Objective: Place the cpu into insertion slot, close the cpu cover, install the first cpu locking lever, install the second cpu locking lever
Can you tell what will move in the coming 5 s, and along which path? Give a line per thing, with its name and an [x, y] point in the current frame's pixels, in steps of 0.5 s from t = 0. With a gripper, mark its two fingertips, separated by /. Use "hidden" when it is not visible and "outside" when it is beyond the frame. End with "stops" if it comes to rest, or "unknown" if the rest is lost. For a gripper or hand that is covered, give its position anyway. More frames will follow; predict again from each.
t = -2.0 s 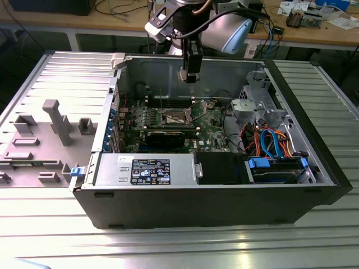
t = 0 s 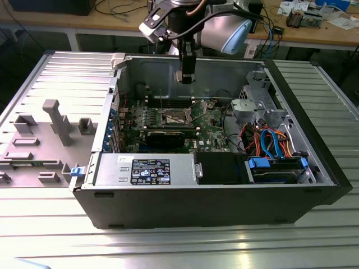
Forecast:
square cpu chip: [186, 76] [185, 76] [185, 77] [185, 77] [185, 78] [185, 79] [184, 81] [183, 83] [182, 85] stops
gripper: [185, 86]/[184, 75] [185, 87]/[184, 76] [185, 88]/[184, 76] [185, 88]/[184, 76] [185, 88]/[184, 77] [185, 90]/[184, 78] [185, 91]/[183, 80] [184, 93]/[182, 82] [182, 95]/[181, 84] stops

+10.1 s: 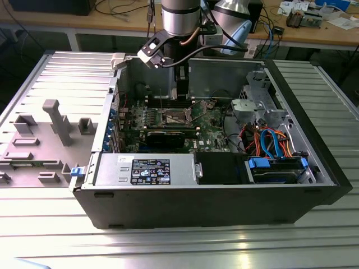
gripper: [181, 104]/[180, 93] [181, 104]/[180, 93] [181, 105]/[179, 94] [181, 105]/[179, 94] [181, 105]/[179, 94] [180, 105]/[179, 94] [180, 105]/[179, 94] [180, 105]/[179, 94] [179, 106]/[178, 95] [179, 108]/[178, 97] [179, 110]/[178, 99]

